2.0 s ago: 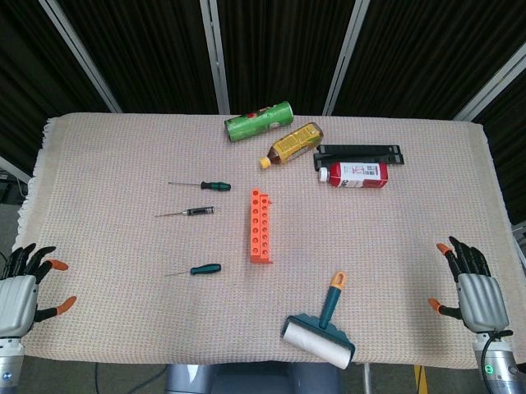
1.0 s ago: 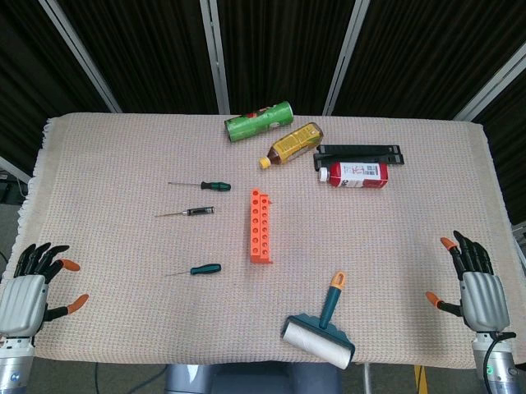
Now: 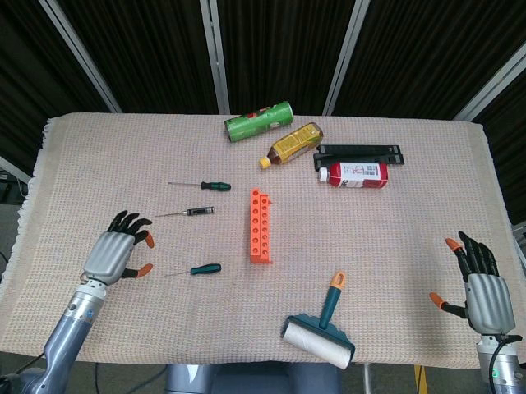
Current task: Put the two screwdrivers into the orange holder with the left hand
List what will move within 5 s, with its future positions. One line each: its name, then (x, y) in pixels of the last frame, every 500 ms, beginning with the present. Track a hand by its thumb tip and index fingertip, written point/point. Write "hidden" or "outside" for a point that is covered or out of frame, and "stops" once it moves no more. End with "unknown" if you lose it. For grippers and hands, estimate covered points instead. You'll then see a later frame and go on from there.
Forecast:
teal-handled screwdriver: (198, 270) (198, 270) (198, 270) (198, 270) (198, 270) (198, 270) (204, 267) (225, 250) (245, 231) (255, 231) (247, 234)
left hand: (152, 265)/(153, 247) (194, 271)/(197, 255) (210, 274)/(214, 259) (213, 276)/(217, 262) (216, 275)/(219, 263) (217, 274)/(219, 264) (223, 269)/(224, 260) (231, 250)/(232, 240) (237, 227)/(238, 216) (249, 227)/(251, 215) (243, 230)/(246, 219)

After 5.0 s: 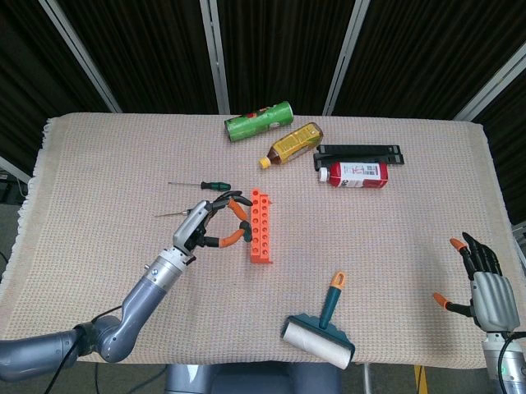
teal-handled screwdriver: (247, 234) (250, 236) (252, 240) (254, 245) stops
left hand: (243, 230)/(246, 219) (246, 233)/(249, 223) (250, 238)/(251, 228) (253, 245)/(256, 235) (256, 247)/(258, 238) (254, 245)/(259, 204) (212, 224)/(223, 211) (159, 225)/(159, 208) (171, 210)/(174, 201) (198, 214)/(200, 205) (204, 216)/(204, 206)

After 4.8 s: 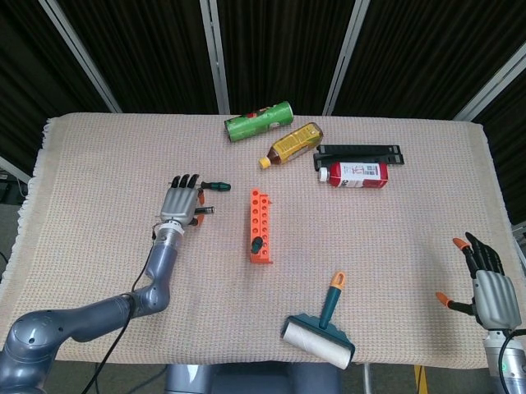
black and silver screwdriver: (191, 213) (191, 211) (198, 208) (208, 203) (231, 189) (252, 181) (260, 182) (256, 184) (256, 186) (258, 194) (258, 202)
left hand: (202, 214)/(202, 204) (207, 218)/(208, 208) (214, 211)/(214, 202) (222, 202)/(221, 193) (237, 185)/(236, 175) (253, 176)/(251, 165) (261, 176)/(259, 166) (257, 178)/(255, 167) (257, 180)/(255, 170) (261, 189)/(259, 179) (261, 199)/(260, 189)

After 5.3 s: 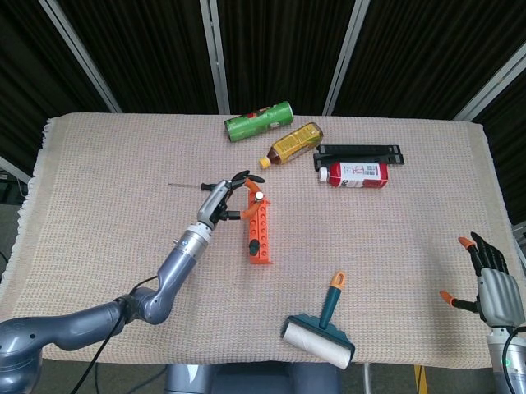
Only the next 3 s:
teal-handled screwdriver: (254, 247) (253, 247) (251, 248) (251, 255) (264, 261) stops
left hand: (260, 203)/(259, 193) (256, 203)/(256, 193) (256, 205)/(256, 195) (257, 206)/(256, 197) (249, 202)/(256, 195) (218, 197)/(228, 192) (159, 210)/(165, 204)

